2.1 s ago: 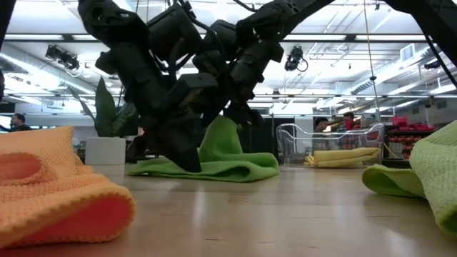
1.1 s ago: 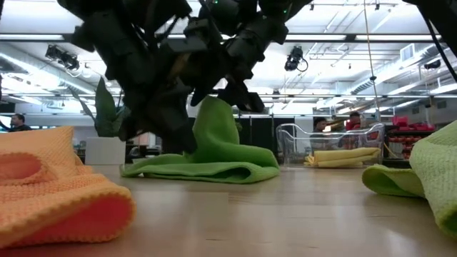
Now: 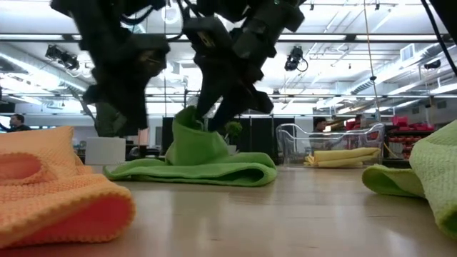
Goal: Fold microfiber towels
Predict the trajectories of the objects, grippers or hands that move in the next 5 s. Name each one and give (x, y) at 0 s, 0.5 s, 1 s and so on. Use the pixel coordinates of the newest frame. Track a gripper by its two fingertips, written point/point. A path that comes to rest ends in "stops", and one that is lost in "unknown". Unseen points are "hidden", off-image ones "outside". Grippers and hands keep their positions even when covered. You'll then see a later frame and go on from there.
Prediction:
robot's left gripper: (145, 129)/(146, 129) (185, 112)/(186, 112) (198, 114)/(199, 114) (199, 137)/(200, 136) (190, 141)/(191, 140) (174, 140)/(175, 139) (156, 142)/(157, 142) (156, 144)/(157, 143) (151, 143)/(152, 141) (173, 107)/(173, 106) (169, 109)/(170, 108)
robot's right gripper: (201, 116)/(214, 127) (200, 113)/(213, 127) (219, 90)/(224, 95) (226, 114)/(226, 114) (240, 98)/(240, 98) (256, 117)/(256, 117) (231, 126)/(231, 126) (259, 134)/(259, 134) (269, 137)/(270, 138) (268, 131)/(271, 137) (263, 137)/(272, 150)

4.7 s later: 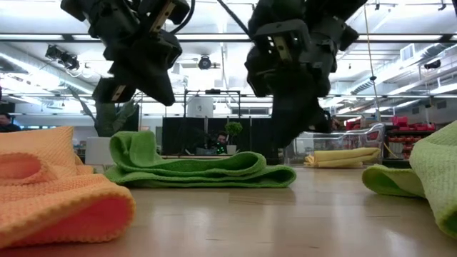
green microfiber towel: (196, 166) (196, 166) (196, 166) (196, 166) (196, 166) (198, 166) (206, 165) (223, 165) (247, 170) (263, 172) (264, 173)
robot's left gripper: (169, 106)/(171, 104) (169, 109)/(171, 107) (168, 110)/(170, 107) (169, 109)/(170, 107) (172, 107)/(173, 106) (172, 107)/(172, 107) (172, 107)/(173, 106) (172, 108)/(174, 106) (176, 109)/(178, 107) (178, 110)/(181, 107) (181, 110)/(182, 109)
robot's right gripper: (275, 136)/(280, 144) (260, 134)/(270, 148) (264, 140)/(275, 153) (264, 150)/(276, 163) (251, 161)/(263, 174) (256, 169)/(257, 170) (263, 150)/(263, 150) (283, 132)/(284, 133) (315, 144)/(315, 145) (342, 156)/(344, 158) (352, 152)/(359, 163)

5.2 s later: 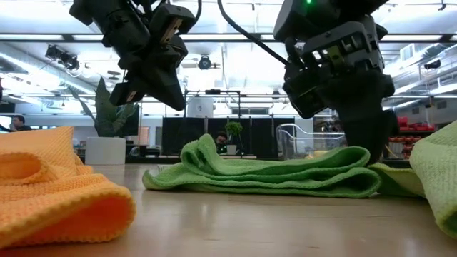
green microfiber towel: (264, 173) (264, 173) (265, 171) (266, 169) (260, 167) (255, 166) stops
robot's left gripper: (181, 111)/(183, 109) (185, 112)/(186, 111) (186, 114)/(187, 113) (190, 113)/(191, 112) (191, 116)/(193, 115) (188, 124)/(190, 123) (180, 131)/(185, 127) (178, 134)/(182, 132) (177, 133)/(181, 132) (176, 134)/(179, 132) (166, 140)/(169, 138)
robot's right gripper: (364, 152)/(373, 165) (303, 104)/(313, 119) (307, 163)/(309, 164) (311, 183)/(312, 183) (291, 173)/(292, 173) (284, 99)/(286, 102) (349, 65)/(353, 71) (384, 59)/(386, 65) (397, 69)/(398, 75) (373, 123)/(376, 131) (354, 135)/(362, 145)

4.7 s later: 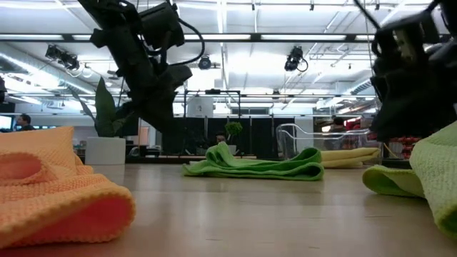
robot's left gripper: (170, 137)/(173, 136) (166, 141)/(170, 139) (173, 163)/(179, 157) (187, 160)/(198, 148) (199, 157)/(210, 142) (199, 170)/(211, 156) (205, 163)/(218, 144) (220, 147)/(231, 124) (220, 151)/(232, 130) (217, 156)/(230, 137) (216, 158)/(228, 140)
robot's right gripper: (373, 129)/(377, 137) (337, 135)/(348, 148) (327, 146)/(343, 164) (329, 152)/(346, 168) (319, 143)/(336, 160) (311, 157)/(329, 174) (299, 163)/(317, 180) (301, 165)/(319, 183) (299, 166)/(314, 181) (286, 168)/(300, 181) (290, 174)/(301, 184)

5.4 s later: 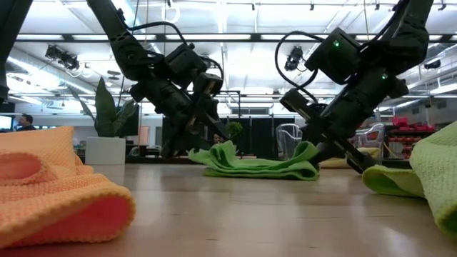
green microfiber towel: (256, 163) (255, 164) (254, 164) (253, 164) (254, 164) (254, 164) (254, 164) (255, 164) (255, 164) (258, 163) (267, 154)
robot's left gripper: (216, 157)/(227, 141) (212, 154)/(223, 137) (198, 167)/(210, 152) (210, 160)/(223, 141) (211, 173)/(225, 155) (216, 164)/(229, 143) (217, 161)/(230, 141) (220, 165)/(234, 146) (219, 171)/(234, 157) (223, 168)/(227, 164) (227, 165)/(227, 165)
robot's right gripper: (297, 180)/(299, 181) (288, 168)/(288, 168) stops

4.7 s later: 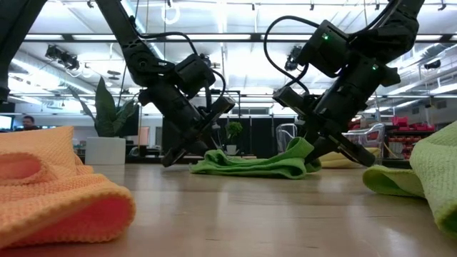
green microfiber towel: (258, 163) (272, 148) (286, 133) (298, 116) (307, 103) (320, 116) (322, 136) (322, 141) (318, 146) (316, 147) (312, 150)
robot's left gripper: (225, 167)/(225, 166) (234, 156)/(234, 155) (255, 126)/(256, 125) (267, 94)/(267, 93) (286, 86)/(286, 85) (294, 104)/(294, 103) (293, 128)/(293, 127) (295, 126)/(296, 125) (293, 127)/(298, 121) (290, 129)/(297, 117) (284, 123)/(290, 111)
robot's right gripper: (290, 168)/(291, 168) (290, 167)/(291, 168) (309, 139)/(309, 140) (324, 107)/(324, 107) (324, 87)/(324, 87) (340, 103)/(340, 103) (341, 133)/(341, 133) (344, 135)/(348, 135) (342, 135)/(353, 135) (338, 129)/(349, 130) (336, 124)/(347, 125)

